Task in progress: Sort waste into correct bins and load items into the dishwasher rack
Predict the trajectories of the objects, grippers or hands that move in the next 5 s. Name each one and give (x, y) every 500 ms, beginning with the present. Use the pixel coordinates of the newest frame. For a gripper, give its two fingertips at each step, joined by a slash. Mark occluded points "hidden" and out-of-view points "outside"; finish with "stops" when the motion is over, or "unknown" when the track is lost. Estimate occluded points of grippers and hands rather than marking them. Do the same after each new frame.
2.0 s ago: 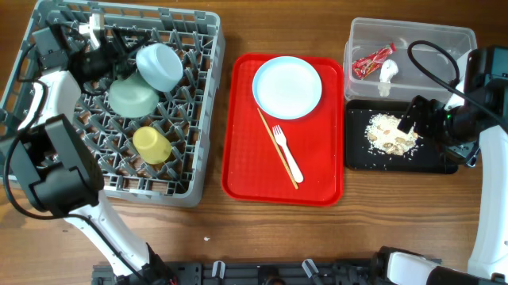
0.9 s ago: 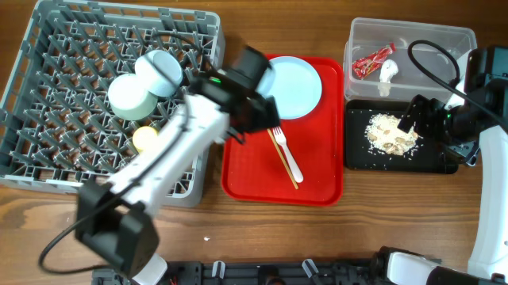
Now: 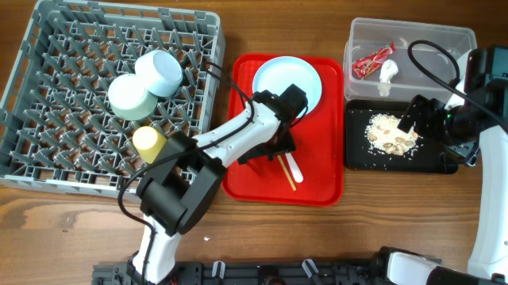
wooden chopstick: (277, 149) (271, 151) (268, 154) (244, 132) (215, 115) (193, 101) stops
white plastic fork: (288, 154) (288, 154) (288, 154) (288, 154) (288, 154) (288, 154) (288, 154) (285, 154) (281, 148) (212, 97) (194, 91)
robot's left gripper: (244, 158)/(279, 150) (258, 158)/(276, 153) (269, 156)/(269, 156) (233, 122)/(233, 122) (194, 91)/(194, 91) (198, 81)/(220, 84) (275, 144)/(299, 145) (281, 152)/(287, 152) (281, 152)/(282, 152) (198, 87)/(198, 87) (185, 84)/(204, 86)

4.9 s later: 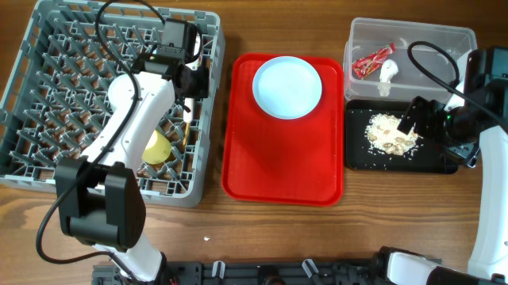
white plastic fork: (192, 90) (202, 94) (202, 94) (202, 94) (202, 94) (202, 94) hidden hidden hidden hidden hidden
light blue plate: (287, 87) (287, 87) (282, 86) (278, 84) (271, 75) (213, 49) (207, 59) (205, 63) stops
robot's left gripper: (188, 85)/(200, 86) (264, 77)/(286, 89) (296, 109)/(312, 129) (300, 121)/(300, 121) (301, 93)/(301, 93) (220, 40)/(220, 40) (190, 53)/(209, 40) (145, 109)/(186, 97) (131, 138)/(176, 130) (131, 183)/(176, 180) (131, 184)/(176, 181)
robot's right gripper: (401, 127)/(444, 151) (401, 127)/(444, 151) (401, 127)/(444, 151) (401, 127)/(444, 151) (401, 127)/(444, 151) (401, 127)/(444, 150) (401, 127)/(444, 150) (357, 72)/(400, 79) (362, 112)/(407, 116) (380, 143)/(428, 149) (379, 138)/(428, 137)

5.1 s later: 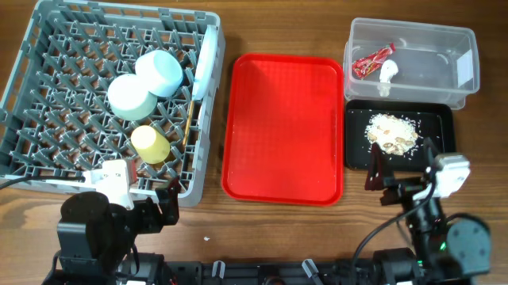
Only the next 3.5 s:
robot's left gripper: (131, 184)/(176, 181) (131, 184)/(176, 181) (131, 184)/(176, 181) (131, 184)/(176, 181) (117, 171)/(162, 164) (122, 145)/(164, 144) (129, 152)/(169, 150) (129, 152)/(169, 150)
robot's right gripper: (374, 143)/(423, 138) (357, 144)/(402, 136) (352, 149)/(396, 142) stops

